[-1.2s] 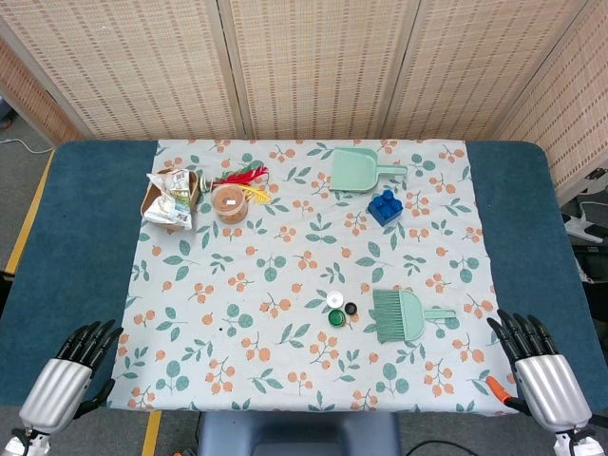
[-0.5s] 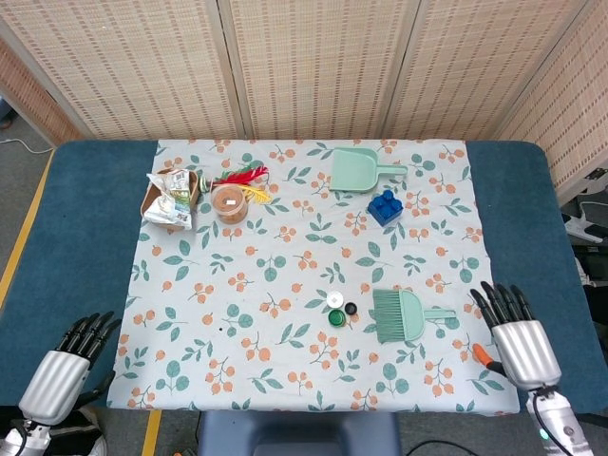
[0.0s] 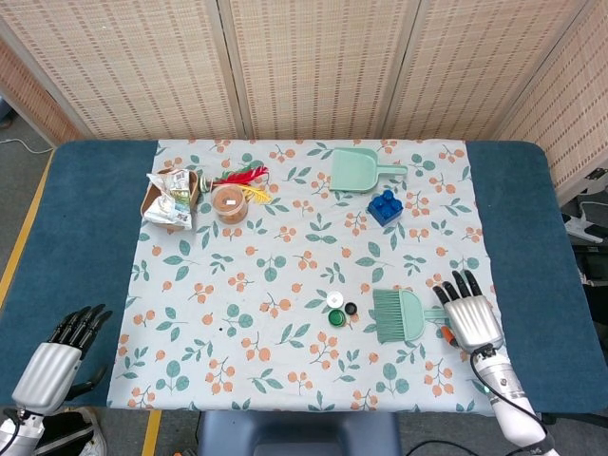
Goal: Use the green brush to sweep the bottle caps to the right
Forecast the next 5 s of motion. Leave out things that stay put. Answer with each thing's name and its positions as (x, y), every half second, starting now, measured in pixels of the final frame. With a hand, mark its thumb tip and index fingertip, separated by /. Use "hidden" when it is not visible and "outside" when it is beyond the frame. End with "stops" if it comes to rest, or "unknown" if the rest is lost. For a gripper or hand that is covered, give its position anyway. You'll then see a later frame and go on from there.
green hand brush: (409, 315) (409, 315) (409, 315) (409, 316) (409, 320) (405, 317) (403, 313) (379, 310) (337, 319) (327, 318) (343, 309)
right robot hand: (443, 328)/(435, 288) (438, 329)/(435, 295) (439, 325)/(432, 296) (437, 323)/(428, 301) (436, 325)/(427, 303) (434, 323)/(424, 302) (434, 316)/(423, 295) (412, 306)/(396, 291) (370, 305)/(365, 290) (358, 301)/(358, 287) (373, 294)/(373, 279)

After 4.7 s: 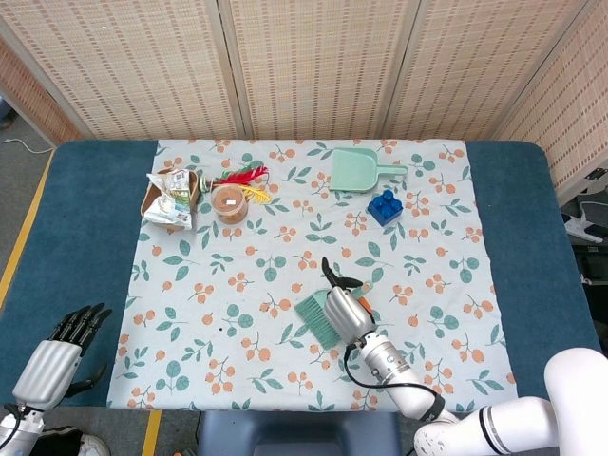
green hand brush: (333, 314) (351, 306) (375, 295) (401, 279) (430, 258) (460, 243) (465, 236) (418, 288) (398, 313) (395, 317) (395, 317)
right robot hand: (362, 298)/(362, 284) (380, 292)/(380, 276) (406, 279)/(406, 264) (434, 265)/(433, 250) (464, 244)/(462, 230) (493, 232)/(489, 219) (501, 226)/(503, 212) (449, 289)/(441, 271) (423, 316)/(411, 296) (431, 321)/(420, 294) (450, 324)/(441, 287)

